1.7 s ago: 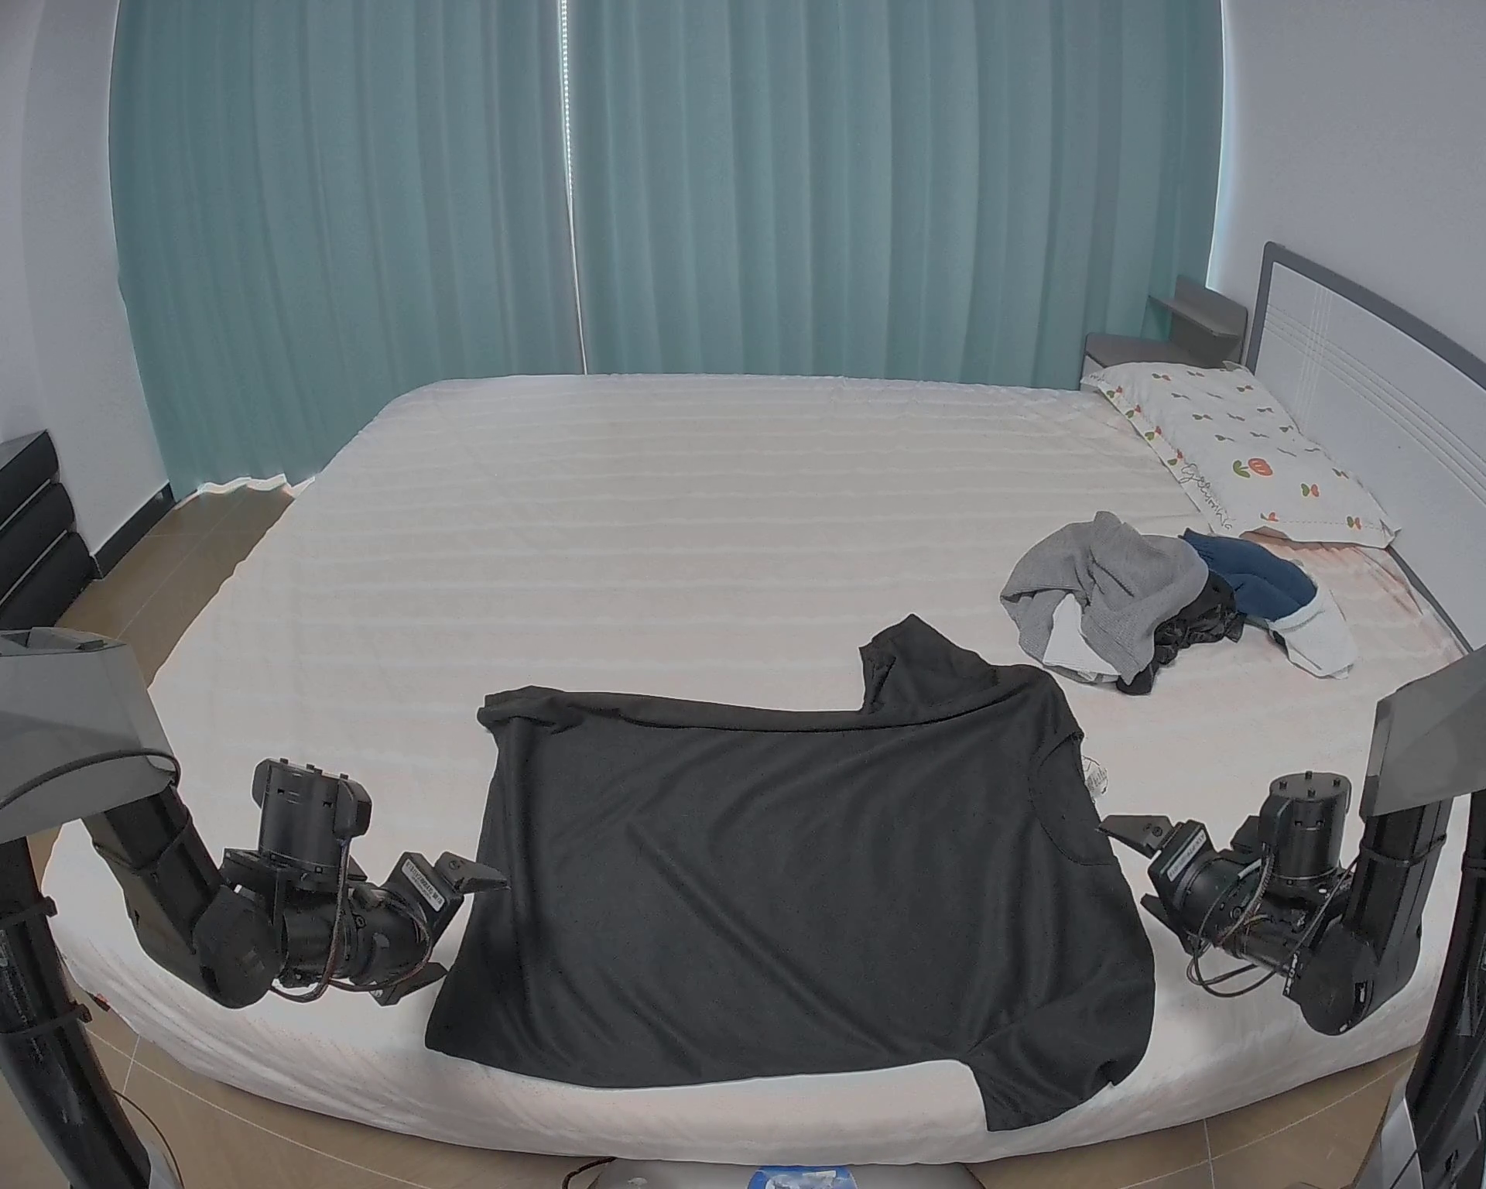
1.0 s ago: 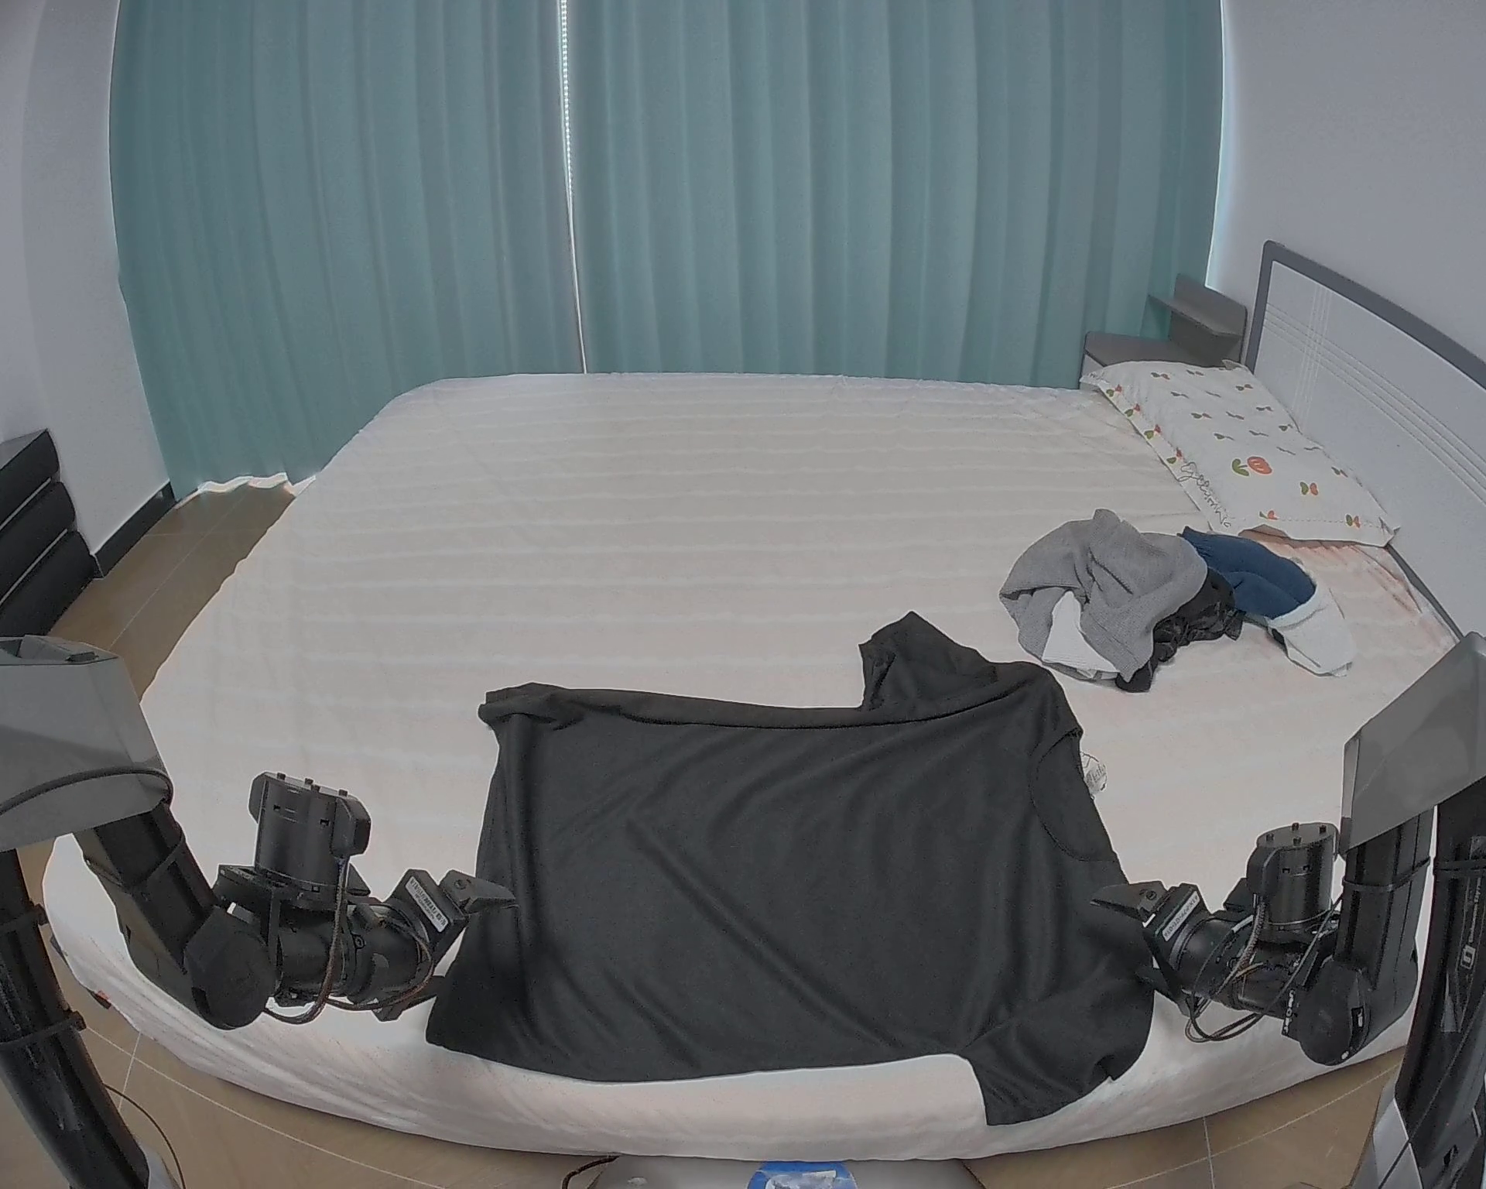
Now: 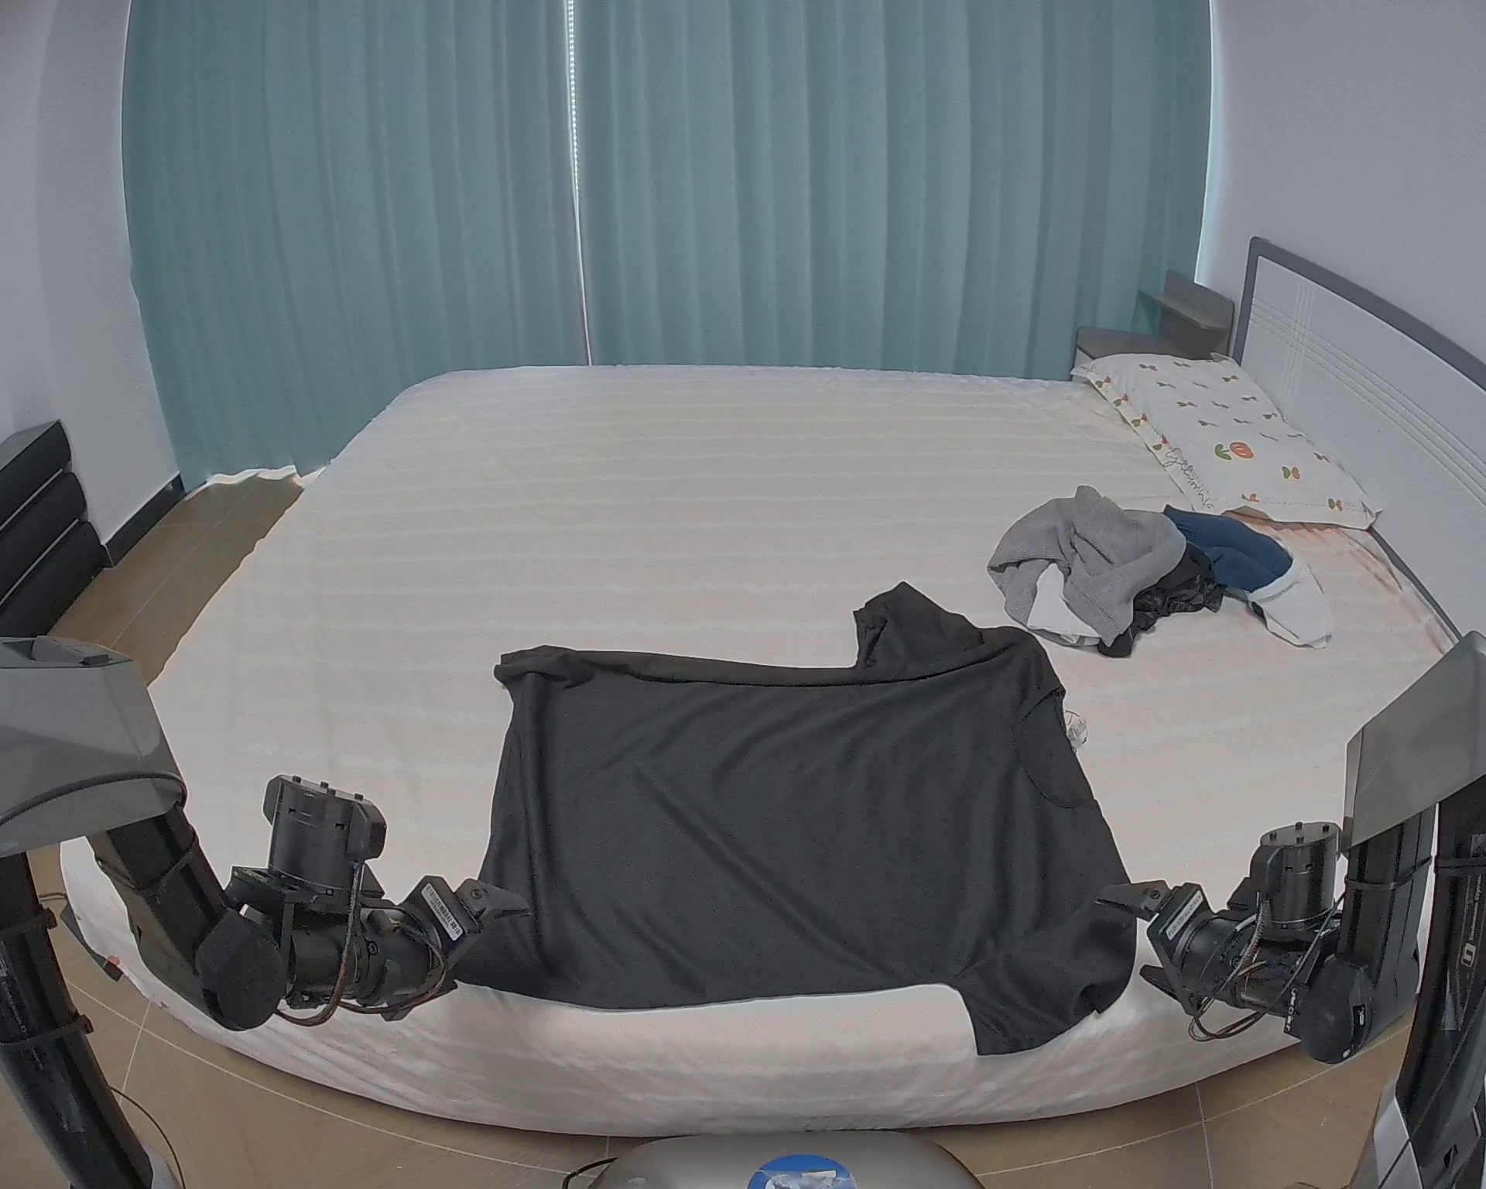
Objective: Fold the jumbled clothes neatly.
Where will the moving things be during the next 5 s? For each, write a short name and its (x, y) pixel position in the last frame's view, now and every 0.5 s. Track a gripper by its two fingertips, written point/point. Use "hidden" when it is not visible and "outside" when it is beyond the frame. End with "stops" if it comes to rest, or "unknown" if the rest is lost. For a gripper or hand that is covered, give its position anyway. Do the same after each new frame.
black T-shirt: (808, 820) (808, 813) (808, 810) (803, 810) (797, 812) (795, 811) (792, 802) (788, 791) stops
robot's left gripper: (452, 982)/(522, 910) (441, 969)/(524, 917) (444, 967)/(530, 919) (458, 964)/(463, 962) (436, 979)/(441, 976) (436, 965)/(440, 962) (433, 960)/(438, 957) (424, 938)/(428, 934) stops
robot's right gripper: (1108, 887)/(1147, 959) (1102, 892)/(1143, 962) (1100, 895)/(1141, 965) (1100, 896)/(1142, 966) (1101, 904)/(1149, 966) (1085, 878)/(1139, 931) (1102, 864)/(1105, 866) (1091, 786)/(1094, 788) (1057, 756)/(1105, 789) (1049, 831)/(1112, 864) (1011, 850)/(1077, 879)

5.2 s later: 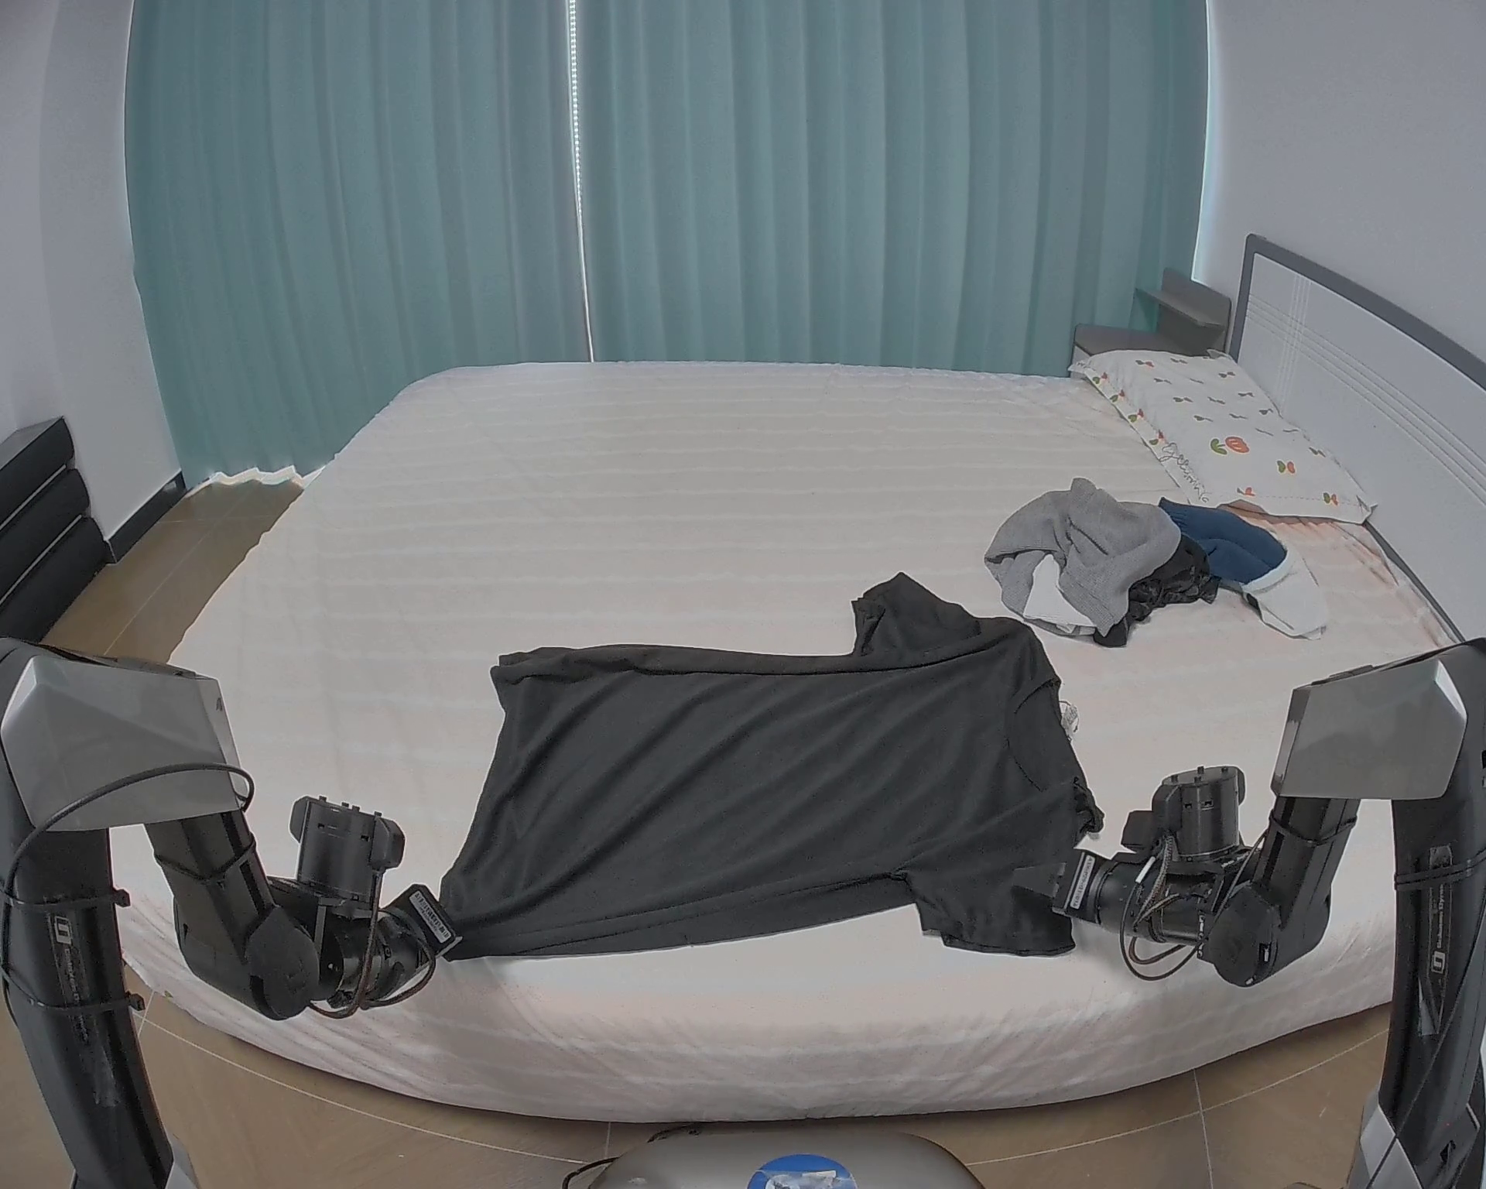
black T-shirt: (789, 790) (789, 792) (797, 811) (803, 831) (803, 832) (802, 833) (803, 834) (815, 837) (821, 856) (824, 886) (827, 912)
robot's left gripper: (430, 945)/(435, 941) (436, 950)/(440, 947) (430, 982)/(434, 980) (449, 1032)/(454, 1030) (457, 1034)/(467, 1031) (411, 1027)/(507, 995) (390, 989)/(482, 951) (391, 981)/(480, 937) (402, 964)/(483, 907) (404, 955)/(482, 895) (407, 910)/(481, 844)
robot's right gripper: (1019, 866)/(1062, 882) (1083, 900)/(1087, 901) (1152, 943)/(1156, 944) (1171, 965)/(1175, 965) (1161, 977)/(1165, 977) (1128, 919)/(1187, 955) (1125, 863)/(1162, 929) stops

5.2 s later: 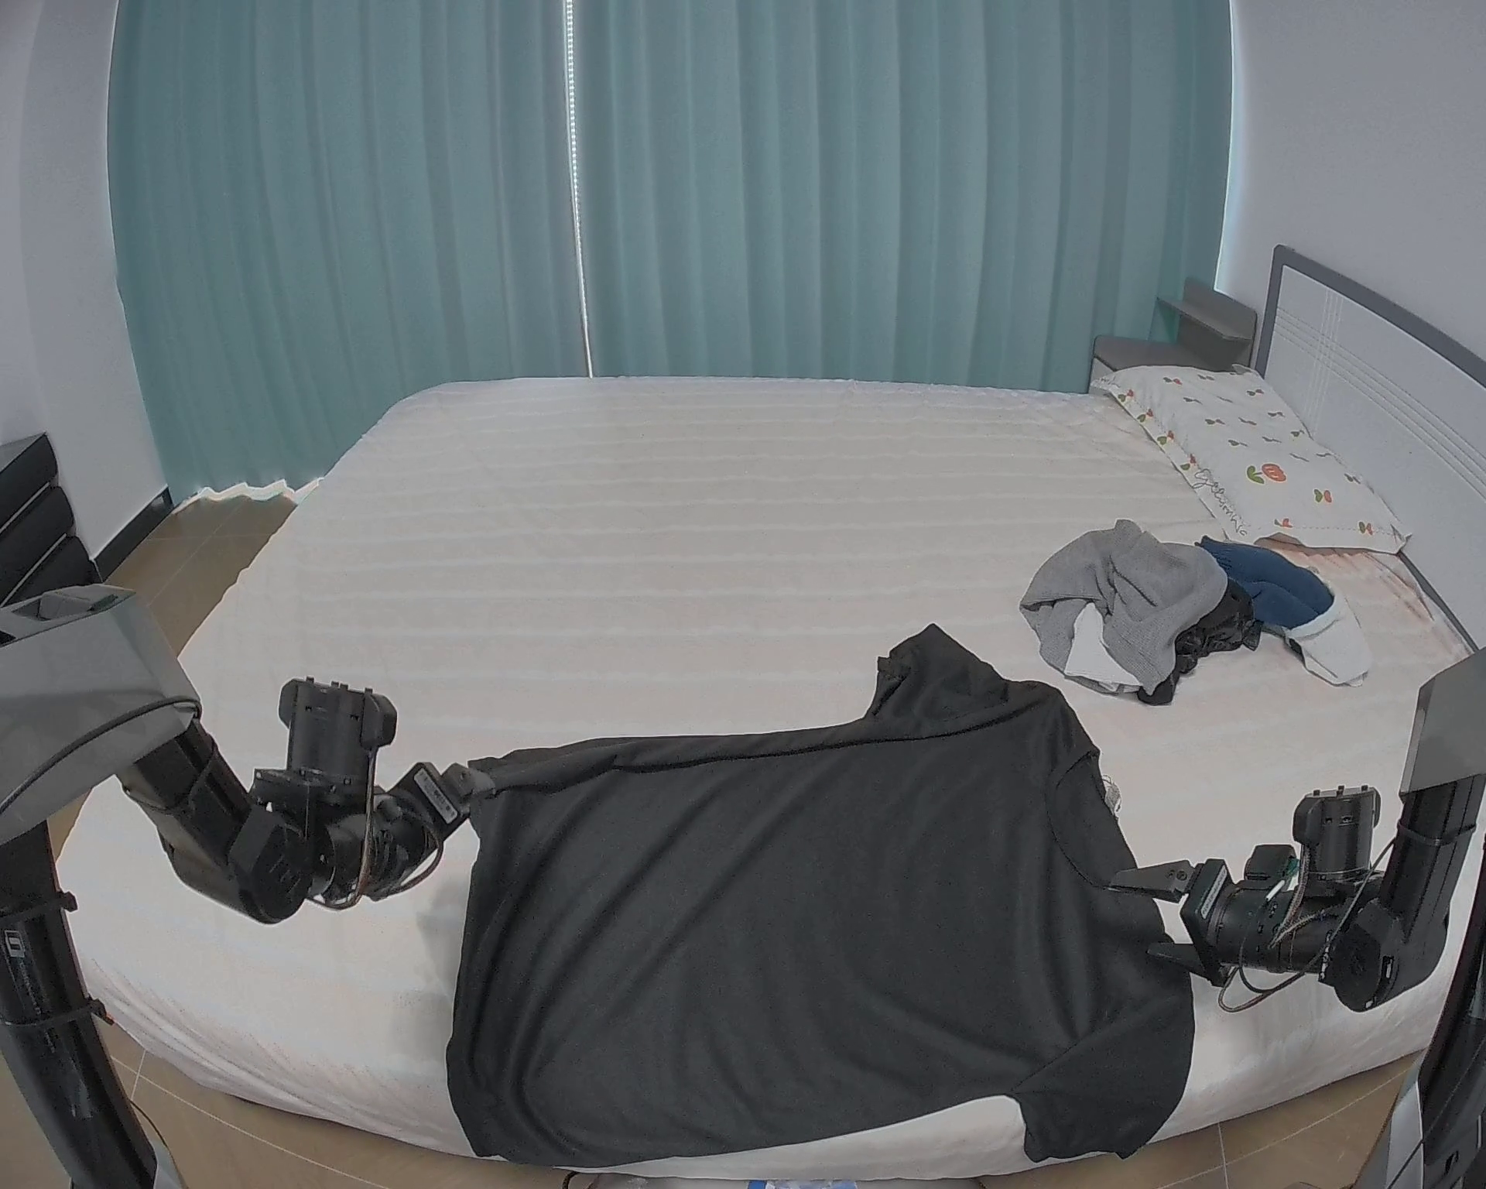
robot's left gripper: (414, 861)/(487, 791) (454, 771)/(518, 706) (450, 798)/(511, 738) (477, 737)/(480, 734) (463, 701)/(466, 697) (454, 685)/(457, 682) (457, 707)/(471, 692) (437, 762)/(488, 698) (441, 783)/(491, 714) stops
robot's right gripper: (1120, 872)/(1156, 938) (1120, 872)/(1156, 938) (1120, 871)/(1156, 936) (1119, 869)/(1154, 934) (1118, 869)/(1154, 934) (1118, 869)/(1154, 934) (1118, 870)/(1154, 935) (1126, 800)/(1158, 868) (1085, 676)/(1136, 735) (1042, 661)/(1102, 705) (1037, 663)/(1093, 708)

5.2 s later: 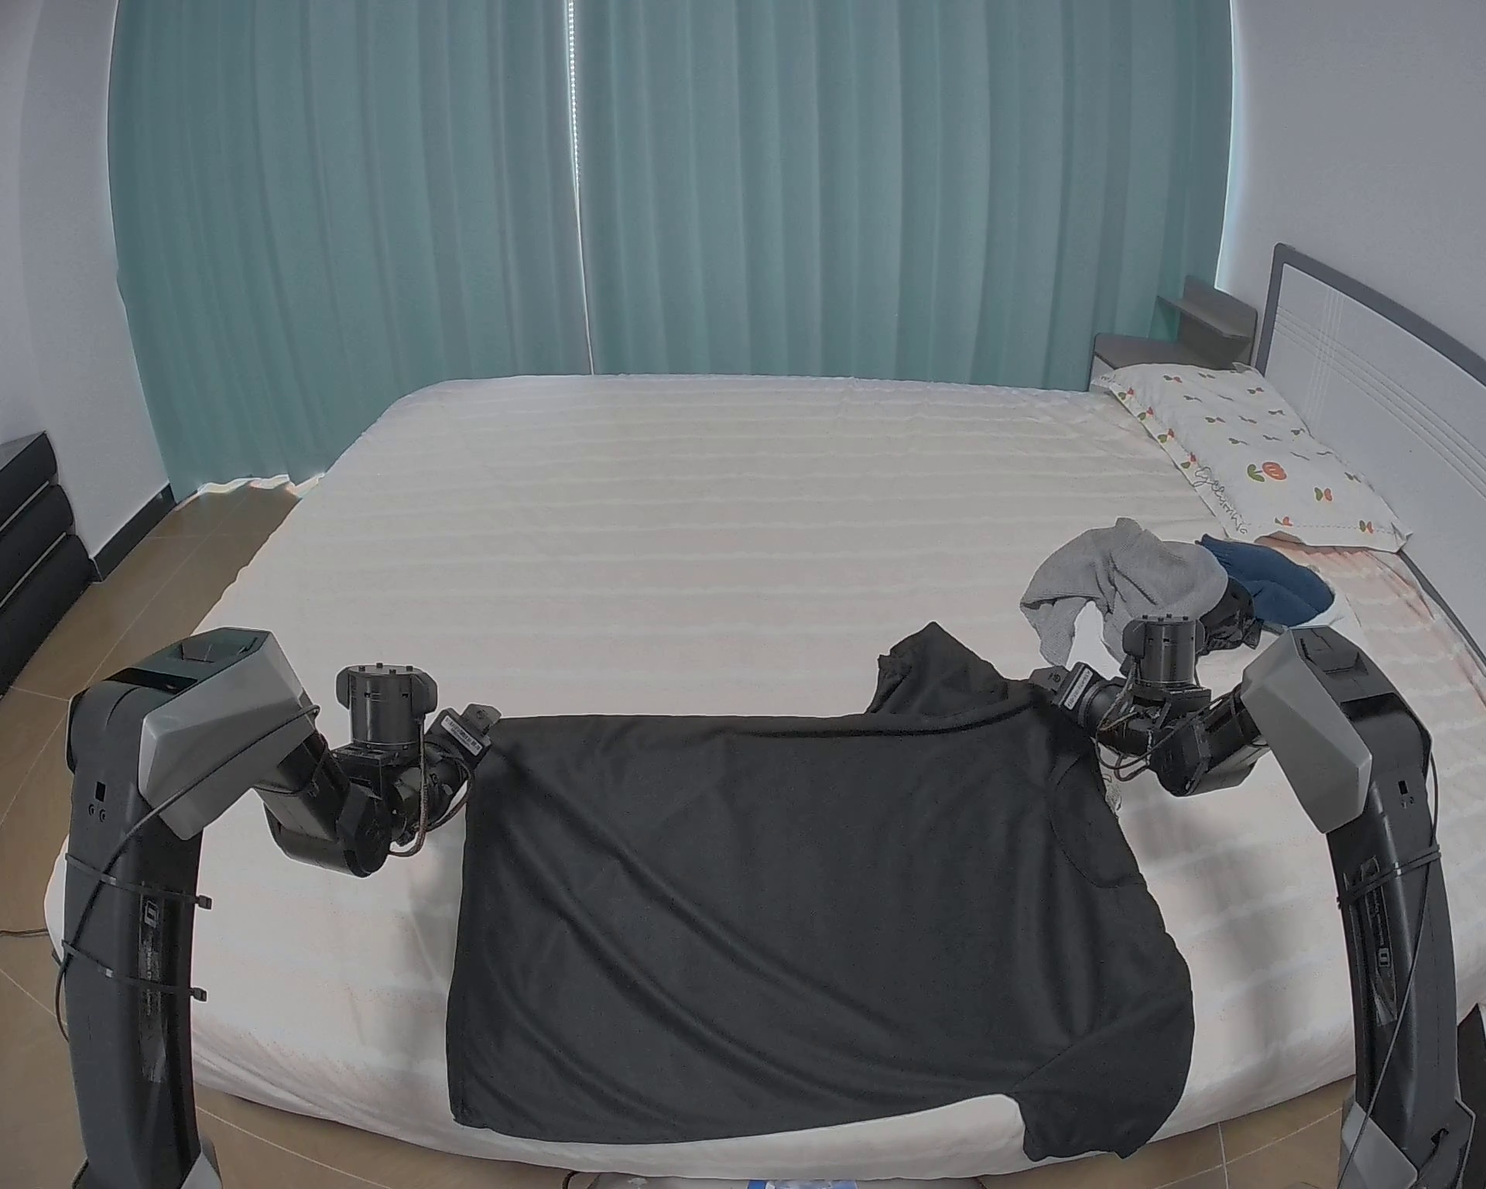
black T-shirt: (820, 908) (822, 906) (822, 906) (822, 905) (822, 892) (824, 836) (810, 829) (785, 831) stops
robot's left gripper: (443, 787)/(494, 718) (444, 787)/(496, 718) (444, 785)/(496, 716) (441, 791)/(493, 720) (435, 849)/(493, 777) (439, 948)/(511, 885) (445, 965)/(520, 906) (443, 963)/(518, 904) (403, 990)/(487, 961) (408, 989)/(496, 976) (417, 1003)/(499, 996)
robot's right gripper: (1040, 669)/(1091, 709) (1087, 680)/(1090, 682) (1088, 677)/(1095, 683) (1079, 691)/(1135, 741) (1112, 787)/(1168, 839) (1124, 837)/(1163, 893) (1119, 888)/(1150, 951) stops

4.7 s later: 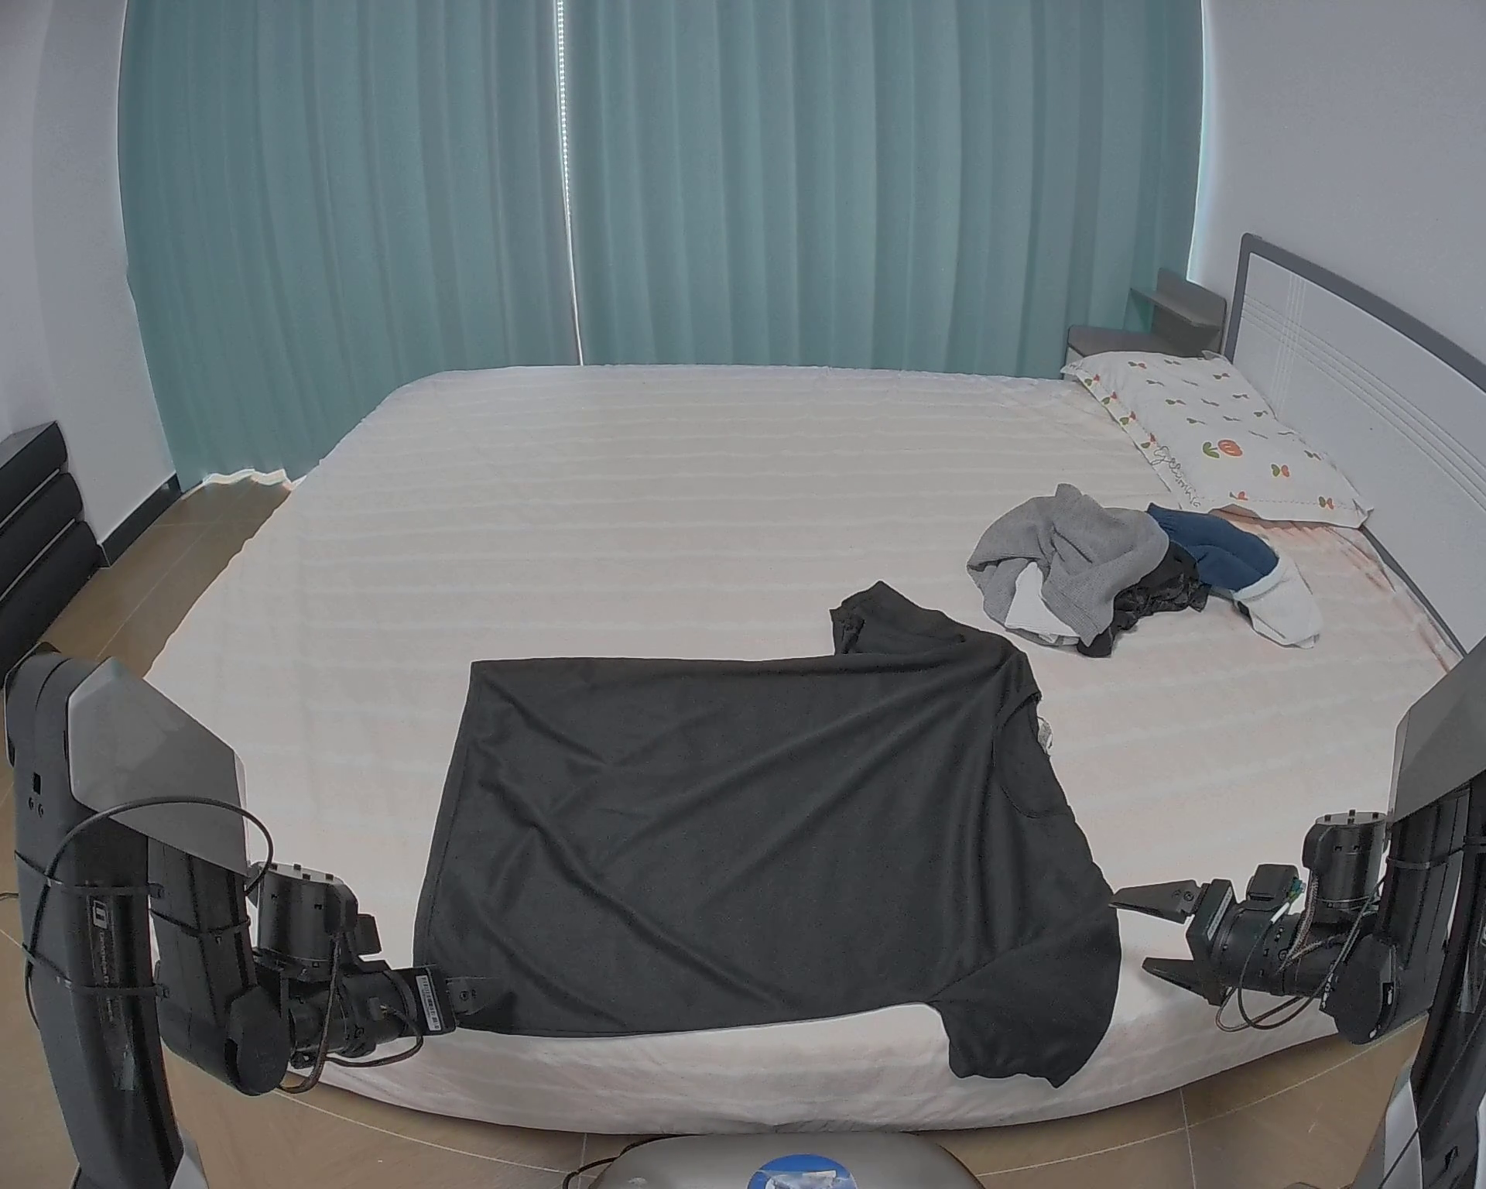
robot's left gripper: (409, 995)/(498, 987) (440, 1008)/(463, 1006) (423, 1005)/(427, 1005) (397, 995)/(402, 995) (399, 979)/(403, 978) (400, 971)/(405, 970) (400, 958)/(404, 957) stops
robot's right gripper: (1120, 889)/(1150, 952) (1120, 889)/(1150, 953) (1116, 894)/(1148, 955) (1116, 893)/(1151, 953) (1097, 883)/(1143, 937) (1078, 877)/(1126, 925) (1096, 851)/(1099, 854) (1079, 816)/(1098, 833) (1077, 858)/(1128, 894) (1054, 916)/(1111, 940) (1056, 924)/(1094, 939)

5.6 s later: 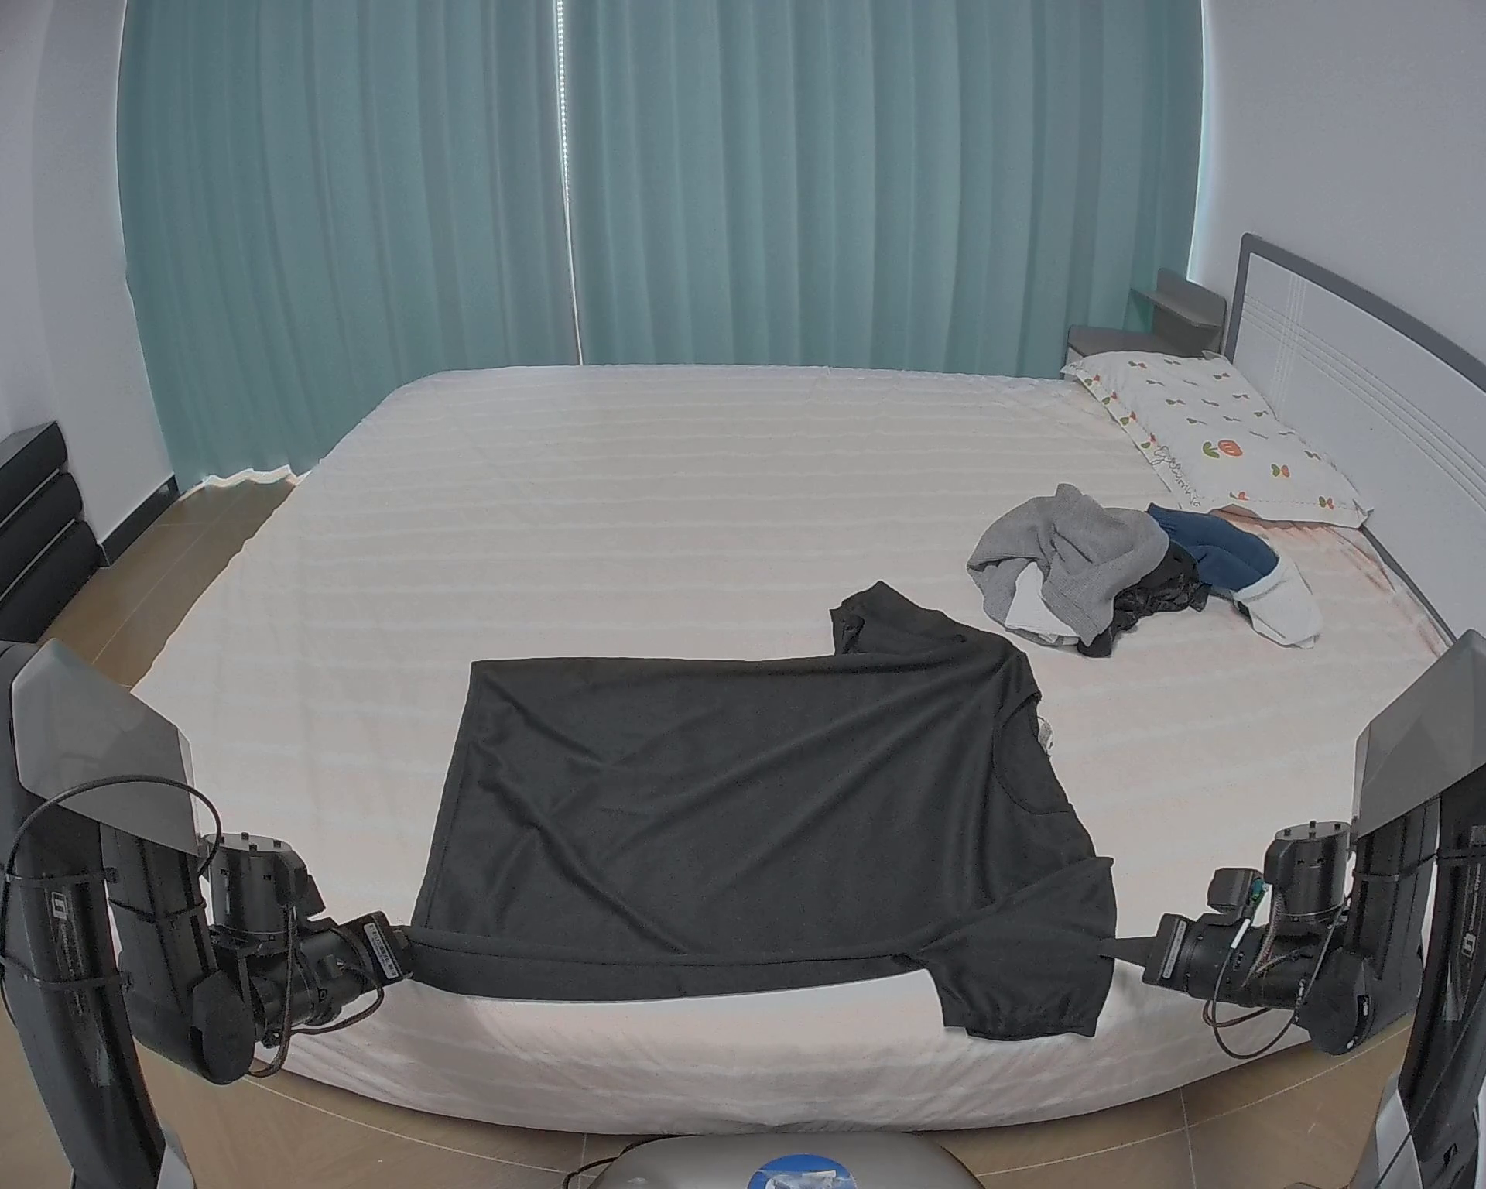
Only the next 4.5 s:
black T-shirt: (773, 820) (778, 822) (779, 832) (779, 849) (777, 866) (776, 876) (775, 874) (772, 855) (770, 837) (769, 831)
robot's left gripper: (396, 941)/(400, 940) (373, 951)/(377, 950) (354, 964)/(359, 964) (358, 1008)/(363, 1008) (346, 1033)/(351, 1034) (342, 1054)/(347, 1056) (345, 1017)/(351, 1017) (351, 921)/(356, 919) (353, 872)/(357, 869) (346, 863)/(351, 861)
robot's right gripper: (1108, 936)/(1111, 937) (1142, 939)/(1145, 940) (1155, 983)/(1158, 983) (1168, 997)/(1171, 997) (1175, 1010)/(1179, 1009) (1185, 1029)/(1189, 1028) (1195, 1004)/(1199, 1003) (1200, 868)/(1203, 868) (1189, 863)/(1192, 864) (1193, 876)/(1197, 877)

